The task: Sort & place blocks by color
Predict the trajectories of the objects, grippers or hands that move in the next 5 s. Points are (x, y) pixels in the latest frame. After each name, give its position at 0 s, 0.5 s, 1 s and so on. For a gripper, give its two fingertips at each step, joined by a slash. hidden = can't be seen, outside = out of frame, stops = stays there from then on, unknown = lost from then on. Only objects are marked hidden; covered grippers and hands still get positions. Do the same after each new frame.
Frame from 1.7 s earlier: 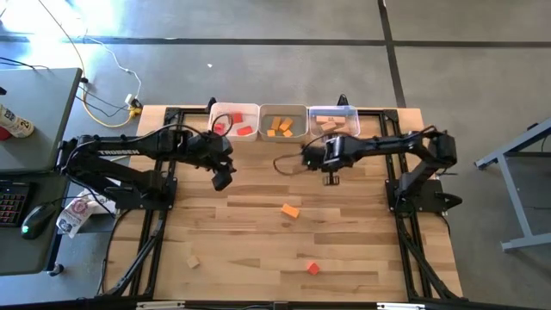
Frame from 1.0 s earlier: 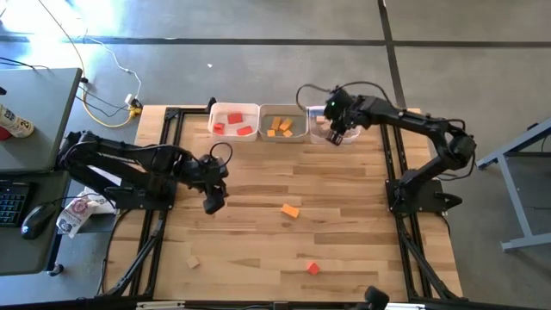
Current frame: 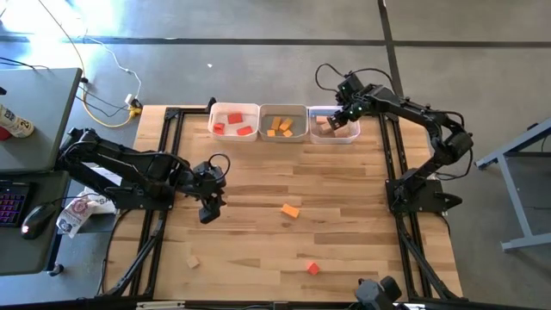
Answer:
robot's right gripper: (337, 121)/(344, 117) (330, 136)/(338, 132) (321, 165)/(326, 158) (320, 199)/(322, 189) (323, 225)/(320, 213) (321, 246)/(313, 235) (320, 263)/(310, 252) (318, 271)/(309, 261) (318, 274)/(309, 264) stops

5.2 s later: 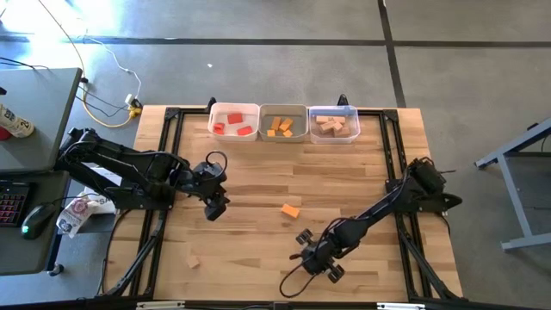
red cube: hidden hidden (286, 206) (280, 179) (273, 172) (271, 169) (271, 167) (272, 167) (272, 168) (271, 169) hidden
robot's left gripper: (226, 192)/(230, 201) (232, 179)/(235, 187) (248, 168)/(250, 177) (255, 164)/(255, 175) (258, 164)/(257, 176) (264, 161)/(263, 178) (270, 161)/(270, 178) (270, 161)/(269, 179) (270, 160)/(270, 177) (270, 165)/(270, 173) (270, 166)/(270, 173)
robot's right gripper: (312, 266)/(308, 261) (296, 240)/(293, 234) (289, 208)/(286, 201) (280, 185)/(279, 178) (273, 178)/(273, 170) (271, 175)/(271, 167) (270, 173)/(270, 165) (272, 172)/(272, 165) (271, 175)/(271, 168) stops

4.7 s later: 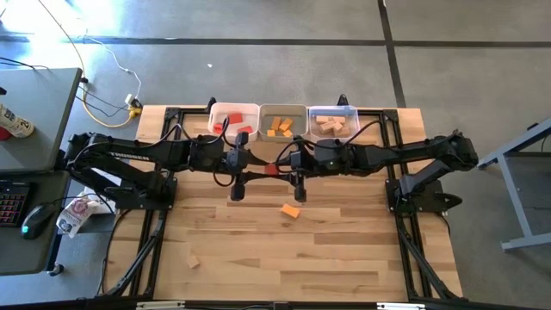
red cube: (271, 170) hidden hidden hidden hidden (238, 123) (237, 122) hidden hidden (226, 128) (226, 128)
robot's left gripper: (270, 166)/(270, 172) (269, 164)/(269, 171) (254, 149)/(256, 155) (238, 128)/(241, 133) (232, 121)/(235, 125) (230, 120)/(234, 124) (228, 119)/(236, 126) (232, 123)/(240, 129) (228, 125)/(236, 132) (221, 138)/(228, 147) (217, 156)/(223, 166)
robot's right gripper: (271, 176)/(271, 169) (271, 174)/(272, 159) (276, 175)/(278, 160) (281, 186)/(284, 172) (283, 196)/(285, 182) (280, 207)/(282, 193) (282, 217)/(284, 204) (288, 217)/(291, 204) (290, 216)/(293, 204) (291, 213)/(293, 207) (287, 202)/(288, 197)

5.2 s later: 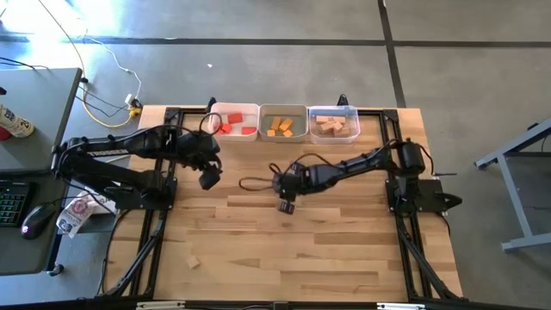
robot's left gripper: (217, 160)/(222, 171) (214, 173)/(218, 184) (211, 186)/(214, 198) (210, 198)/(213, 210) (206, 211)/(209, 224) (196, 226)/(201, 238) (187, 237)/(194, 248) (190, 247)/(197, 258) (191, 253)/(198, 264) (190, 257)/(197, 268) (194, 259)/(197, 265)
robot's right gripper: (281, 192)/(283, 187) (272, 161)/(274, 156) (281, 132)/(284, 127) (289, 123)/(292, 120) (290, 122)/(296, 115) (287, 126)/(294, 119) (286, 122)/(292, 115) (284, 125)/(291, 118) (284, 126)/(291, 118) (285, 126)/(292, 119) (286, 137)/(291, 128)

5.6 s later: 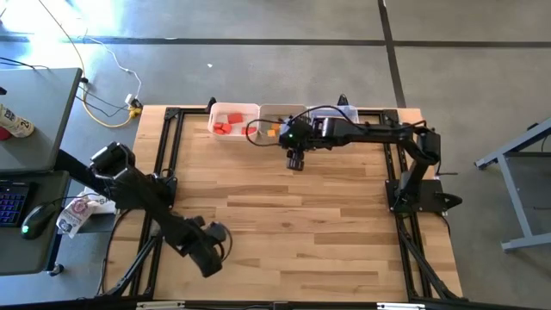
plain wooden cube: hidden hidden hidden hidden hidden (270, 192) (270, 192) (269, 191) (269, 189) (271, 183) (280, 167)
robot's left gripper: (211, 248)/(213, 253) (233, 233)/(234, 239) (247, 214)/(247, 220) (261, 205)/(260, 211) (270, 193)/(269, 199) (273, 191)/(271, 198) (274, 190)/(272, 196) (274, 189)/(272, 196) (275, 186)/(272, 197) (276, 180)/(273, 195) (274, 165)/(273, 180)
robot's right gripper: (286, 150)/(288, 141) (297, 169)/(297, 159) (298, 187)/(297, 176) (290, 199)/(287, 188) (284, 202)/(282, 191) (277, 200)/(275, 189) (272, 200)/(271, 189) (270, 198)/(270, 188) (270, 195)/(270, 186) (272, 185)/(272, 177) (279, 176)/(280, 168)

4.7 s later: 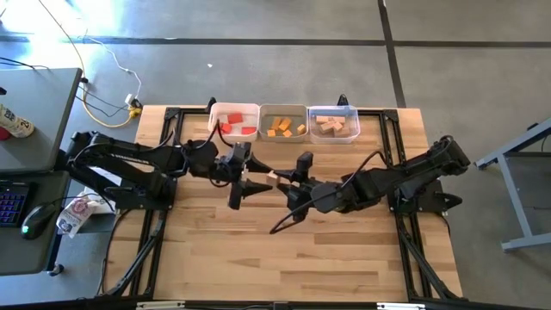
plain wooden cube: (272, 179) (285, 159) (296, 147) (308, 135) (317, 126) (316, 130) (316, 133) hidden (317, 135) stops
robot's left gripper: (275, 174)/(273, 189) (272, 162)/(273, 176) (261, 155)/(263, 169) (240, 153)/(239, 168) (231, 167)/(229, 181) (227, 173)/(224, 186) (226, 176)/(223, 190) (226, 172)/(224, 187) stops
robot's right gripper: (274, 182)/(274, 174) (286, 165)/(288, 157) (302, 144)/(305, 137) (314, 121)/(318, 116) (328, 120)/(333, 117) (325, 125)/(330, 122) (321, 124)/(329, 120) (309, 136)/(313, 128) (315, 160)/(317, 150) (324, 185)/(322, 174) (332, 185)/(331, 174)

